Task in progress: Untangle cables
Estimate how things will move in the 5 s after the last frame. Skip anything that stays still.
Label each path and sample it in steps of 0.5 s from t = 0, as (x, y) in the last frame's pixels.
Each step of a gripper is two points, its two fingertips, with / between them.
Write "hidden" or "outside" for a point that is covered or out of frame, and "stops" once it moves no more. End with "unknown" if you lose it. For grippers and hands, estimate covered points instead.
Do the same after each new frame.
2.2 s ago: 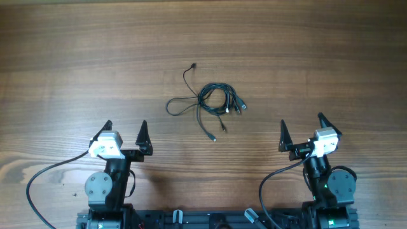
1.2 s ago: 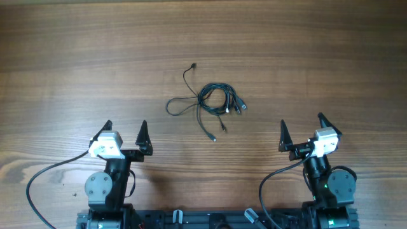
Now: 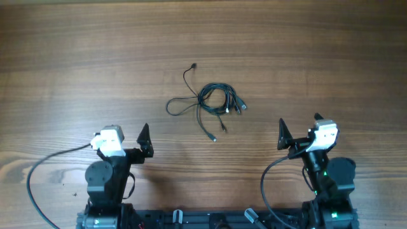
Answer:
tangled black cable bundle: (212, 102) (212, 102) (212, 102) (212, 102) (212, 102) (209, 105) (213, 120) (209, 122) (209, 122) (209, 122) (214, 119)
robot's left gripper: (114, 126)/(145, 125) (112, 108)/(144, 104) (117, 107)/(149, 102) (159, 84)/(186, 81) (194, 97)/(205, 98) (199, 87)/(200, 87) (217, 89)/(217, 89) (190, 108)/(196, 107) (198, 134)/(204, 132) (195, 130)/(202, 127) (198, 129)/(199, 128)
robot's right gripper: (281, 120)/(314, 115) (280, 105)/(313, 102) (276, 94)/(308, 91) (273, 94)/(305, 91) (274, 93)/(305, 91) (262, 93)/(290, 91) (235, 95)/(254, 91) (242, 92)/(266, 93) (244, 93)/(267, 95) stops

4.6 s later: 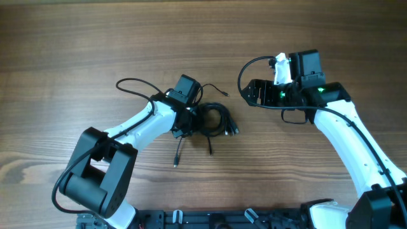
tangled black cable bundle: (209, 122) (216, 118) (218, 116) (227, 114) (233, 115) stops
robot's left gripper: (194, 130)/(201, 126) (199, 128)/(199, 128) (214, 110)/(214, 110) (222, 107)/(222, 107) (237, 95)/(237, 95) (210, 112)/(222, 112) (214, 127)/(227, 127) (216, 131)/(227, 131) (221, 135)/(232, 135) (217, 132)/(226, 131) (220, 131)/(220, 131)
robot's right gripper: (243, 93)/(268, 96) (243, 93)/(268, 96) (246, 96)/(265, 96) (244, 99)/(261, 99) (233, 108)/(245, 106) (242, 115)/(257, 116) (245, 123)/(258, 127) (245, 113)/(255, 117) (243, 117)/(252, 120) stops

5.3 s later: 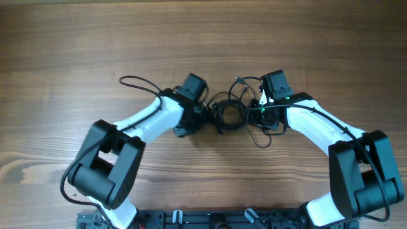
tangled black cable bundle: (233, 114) (233, 114) (233, 114) (207, 107) (207, 101) (200, 102) (193, 103) (188, 104) (188, 104) (188, 104) (186, 107)
robot's left gripper: (196, 128)/(196, 128) (200, 122)/(215, 113) (211, 121)/(221, 116) (184, 105)/(184, 105) (196, 90)/(196, 89) (199, 91)/(199, 91) (161, 96)/(161, 96) (161, 104)/(178, 93) (190, 82)/(207, 81) (192, 90)/(206, 90) (189, 98)/(202, 97)
robot's right gripper: (244, 118)/(252, 121) (239, 113)/(251, 118) (242, 117)/(250, 120) (252, 124)/(252, 124) (215, 102)/(225, 105) (226, 115)/(226, 115) (248, 127)/(248, 127) (239, 120)/(240, 120) (242, 124)/(244, 125) stops

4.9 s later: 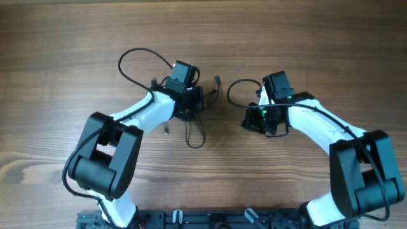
tangled black cable bundle: (186, 107) (186, 107) (193, 92) (190, 87) (195, 88) (199, 93) (205, 100) (202, 116) (186, 115) (196, 99) (198, 102)
robot's left gripper: (188, 98)/(202, 98) (193, 97)/(200, 96) (204, 81)/(204, 81) (198, 73)/(198, 73) (203, 78)/(203, 78) (207, 72)/(207, 72) (220, 76)/(220, 75) (196, 104)/(196, 104) (166, 100)/(166, 100) (186, 80)/(186, 80) (191, 82)/(191, 82)
robot's right gripper: (243, 125)/(245, 126) (243, 125)/(245, 126) (229, 113)/(231, 113) (210, 93)/(213, 93) (209, 86)/(211, 87) (209, 81)/(211, 83) (210, 83)/(210, 83) (225, 105)/(225, 106) (269, 85)/(270, 85) (233, 93)/(245, 98) (212, 106)/(227, 114)

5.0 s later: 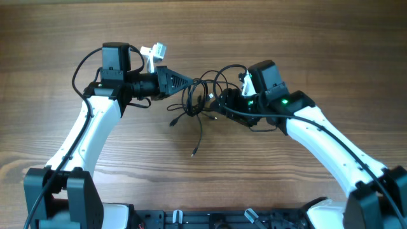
tangled black cable bundle: (198, 102) (196, 101) (194, 102) (206, 108) (219, 110) (214, 111) (213, 110) (207, 103) (208, 106) stops
robot's left gripper: (191, 82)/(191, 82) (193, 83)/(193, 83) (193, 83)/(193, 83) (177, 106)/(177, 106) (161, 107)/(175, 101) (200, 114)/(214, 113) (206, 126)/(207, 126) (198, 122)/(198, 122) (196, 120)/(196, 120) (195, 119)/(195, 119) (190, 110)/(199, 109)
robot's right gripper: (212, 106)/(227, 114) (213, 98)/(218, 103) (207, 105)/(210, 107) (236, 116)/(236, 116) (251, 107)/(252, 107) (229, 106)/(230, 106) (228, 106)/(228, 106) (208, 86)/(208, 86) (209, 95)/(209, 95) stops

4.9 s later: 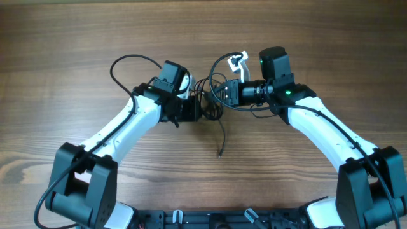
tangled black cable bundle: (211, 104) (207, 106) (205, 107) (204, 107) (205, 107) (207, 107) (207, 107) (208, 107) (212, 108) (204, 113) (201, 110)
robot's left gripper: (191, 115)/(201, 115) (188, 102)/(194, 100) (193, 115)/(203, 112) (188, 115)/(200, 109) (188, 116)/(199, 113) (193, 116)/(194, 116) (190, 116)/(195, 116) (191, 116)/(195, 115) (197, 117)/(197, 117) (168, 118)/(168, 118) (159, 102)/(159, 102)
robot's right gripper: (209, 95)/(209, 95) (209, 95)/(209, 95) (209, 95)/(209, 95) (209, 95)/(209, 95) (209, 95)/(209, 95) (209, 96)/(209, 96) (209, 96)/(209, 96) (209, 96)/(209, 96) (209, 96)/(209, 96) (260, 121)/(260, 121) (252, 100)/(270, 105)

